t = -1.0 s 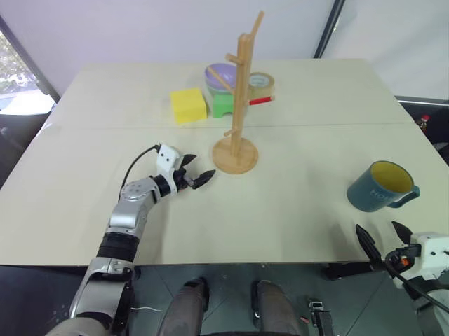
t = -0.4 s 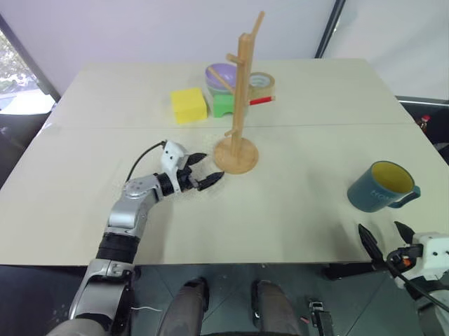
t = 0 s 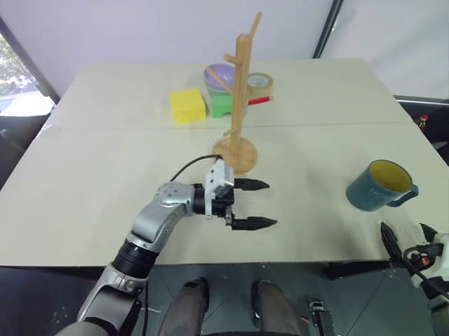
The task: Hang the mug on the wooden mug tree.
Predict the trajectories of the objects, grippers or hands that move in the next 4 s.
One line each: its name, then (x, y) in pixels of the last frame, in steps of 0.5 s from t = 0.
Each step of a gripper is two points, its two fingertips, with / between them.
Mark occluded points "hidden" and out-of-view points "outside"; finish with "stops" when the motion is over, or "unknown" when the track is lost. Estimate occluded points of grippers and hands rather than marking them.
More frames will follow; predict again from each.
teal mug with yellow interior: (382, 186) (382, 186) (379, 184) (377, 191) (296, 146) (270, 122) (257, 121) (245, 127) (250, 127)
left gripper: (278, 221)/(270, 186) (280, 223)/(272, 187) (278, 218)/(269, 183) (273, 214)/(263, 181) (221, 162)/(205, 137) (211, 152)/(193, 126) (208, 149)/(188, 123) (208, 149)/(187, 124) (194, 152)/(172, 132)
right gripper: (382, 222)/(419, 223) (395, 204)/(435, 207) (385, 198)/(414, 197) (389, 198)/(403, 192) (312, 130)/(316, 121) (281, 102)/(285, 96) (267, 100)/(270, 94) (254, 111)/(258, 92) (306, 90)/(324, 71)

